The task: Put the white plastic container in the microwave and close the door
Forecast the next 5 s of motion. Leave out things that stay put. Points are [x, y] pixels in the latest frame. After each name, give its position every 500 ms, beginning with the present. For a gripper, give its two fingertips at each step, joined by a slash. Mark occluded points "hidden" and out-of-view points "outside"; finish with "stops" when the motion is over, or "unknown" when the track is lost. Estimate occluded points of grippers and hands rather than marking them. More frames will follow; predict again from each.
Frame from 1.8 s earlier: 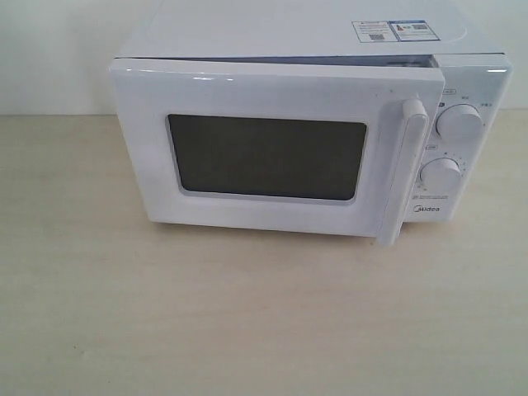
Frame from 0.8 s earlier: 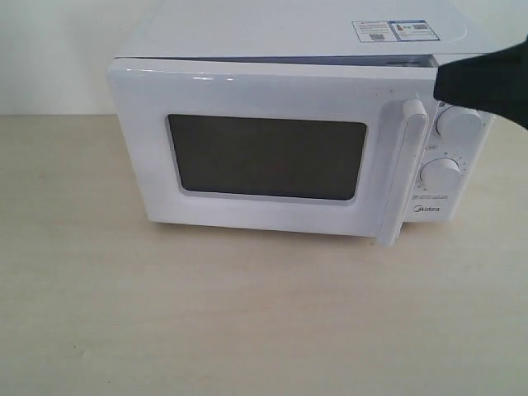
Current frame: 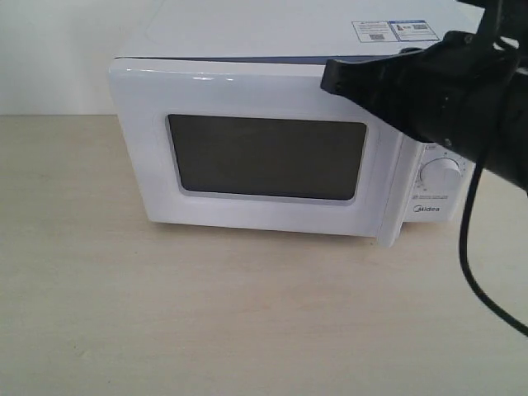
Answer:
robot's right gripper: [379, 70]/[379, 70] [391, 90]/[391, 90] [395, 56]/[395, 56] [396, 59]/[396, 59] [401, 58]/[401, 58] [404, 31]/[404, 31] [373, 89]/[373, 89] [388, 83]/[388, 83] [378, 56]/[378, 56] [421, 38]/[421, 38] [522, 60]/[523, 60]

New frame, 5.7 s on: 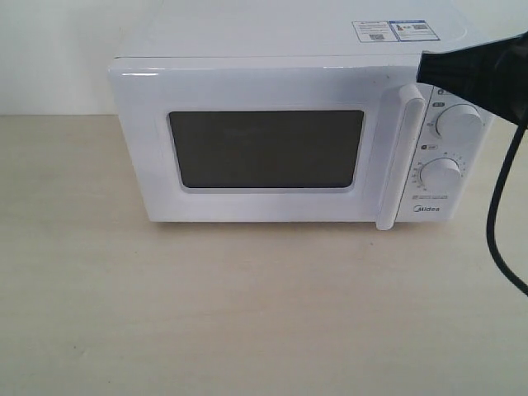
robot's right gripper: [526, 59]/[526, 59] [526, 59]/[526, 59] [526, 59]/[526, 59] [526, 59]/[526, 59] [526, 59]/[526, 59] outside outside outside outside outside outside

